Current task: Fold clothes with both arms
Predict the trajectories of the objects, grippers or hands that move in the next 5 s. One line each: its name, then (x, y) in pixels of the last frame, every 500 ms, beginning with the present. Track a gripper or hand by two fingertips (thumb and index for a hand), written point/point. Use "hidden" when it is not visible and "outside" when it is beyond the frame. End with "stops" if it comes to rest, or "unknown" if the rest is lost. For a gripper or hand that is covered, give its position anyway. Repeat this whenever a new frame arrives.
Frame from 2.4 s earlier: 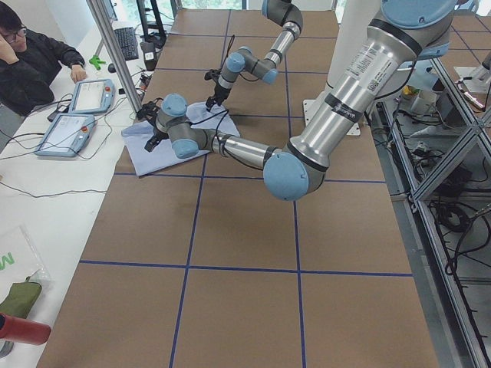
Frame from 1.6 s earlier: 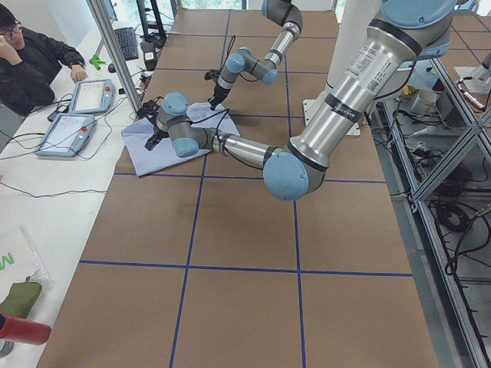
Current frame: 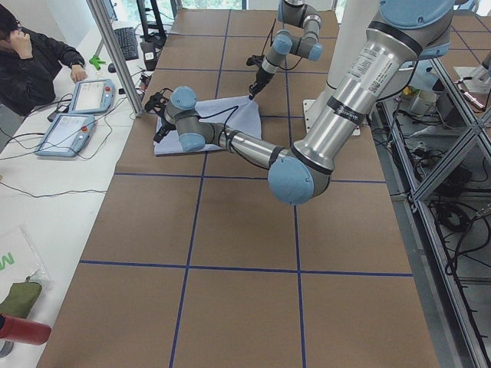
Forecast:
hand on the left: (15, 33)/(20, 28) (16, 34)/(20, 29) (17, 34)/(21, 29) (13, 38)/(13, 34) (8, 42)/(2, 41) stops
robot's left gripper: (159, 139)/(172, 125) (188, 129)/(198, 113) (221, 127)/(229, 110) (249, 138)/(251, 121) (261, 142)/(260, 126) (261, 143)/(259, 130) (264, 142)/(263, 130) (265, 136)/(265, 129) (266, 128)/(266, 127) stops
robot's right gripper: (251, 99)/(251, 99) (257, 97)/(258, 96) (246, 91)/(253, 87) (241, 86)/(248, 82) (240, 85)/(247, 82) (240, 85)/(247, 82) (240, 85)/(247, 81) (241, 86)/(248, 82) (244, 92)/(253, 88) (249, 100)/(258, 96) (252, 104)/(261, 100)

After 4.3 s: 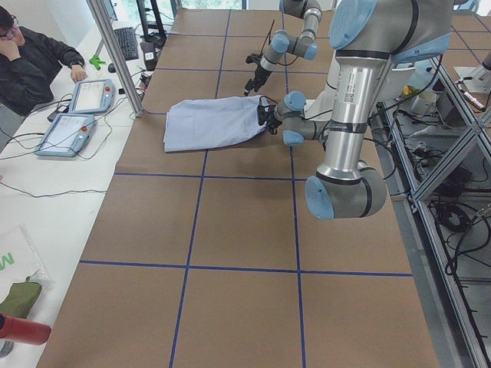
light blue shirt: (215, 123) (215, 123) (215, 123) (215, 123) (215, 123) (215, 123) (227, 118) (246, 109) (242, 112) (236, 116) (235, 116)
hand on the left: (8, 42)/(1, 41) (8, 42)/(1, 41) (8, 42)/(1, 41) (11, 42)/(4, 41) (20, 43)/(11, 43) (36, 47)/(27, 48) (49, 52)/(41, 54) (60, 58)/(54, 61) stops
hand on the right: (74, 82)/(80, 81) (74, 82)/(80, 81) (74, 82)/(80, 81) (64, 67)/(70, 68) (45, 38)/(49, 40) (38, 19)/(36, 13) (38, 10)/(34, 2) (45, 8)/(41, 0) (44, 7)/(39, 0) stops
robot's left gripper: (266, 127)/(266, 127) (266, 126)/(266, 126) (266, 126)/(266, 125) (266, 126)/(266, 125) (266, 125)/(266, 125) (268, 116)/(268, 116) (273, 100)/(273, 100) (283, 84)/(283, 84) (259, 92)/(259, 92) (224, 104)/(224, 104) (209, 122)/(209, 120)
robot's right gripper: (246, 97)/(255, 93) (251, 102)/(260, 98) (251, 106)/(261, 101) (251, 107)/(260, 104) (254, 108)/(256, 108) (254, 104)/(254, 104) (269, 84)/(269, 84) (277, 68)/(277, 68) (251, 76)/(251, 76) (226, 91)/(226, 91) (220, 99)/(220, 99)

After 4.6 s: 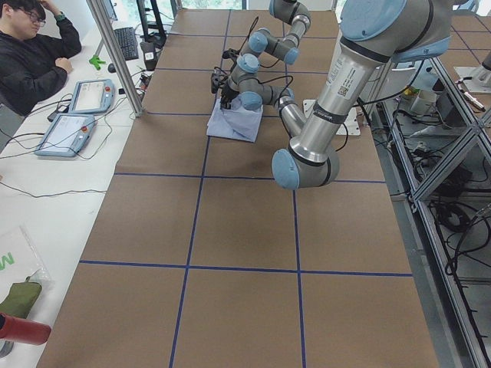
robot's left gripper: (221, 107)/(221, 106) (208, 123)/(208, 120) (204, 127)/(208, 114) (205, 130)/(213, 116) (205, 149)/(218, 136) (198, 190)/(215, 176) (208, 227)/(222, 207) (219, 247)/(230, 223) (239, 264)/(248, 238) (245, 274)/(253, 247) (240, 276)/(248, 247)
robot's right gripper: (225, 92)/(225, 92) (220, 99)/(220, 99) (212, 94)/(219, 88) (216, 63)/(221, 55) (223, 33)/(224, 25) (241, 10)/(239, 3) (258, 8)/(257, 1) stops

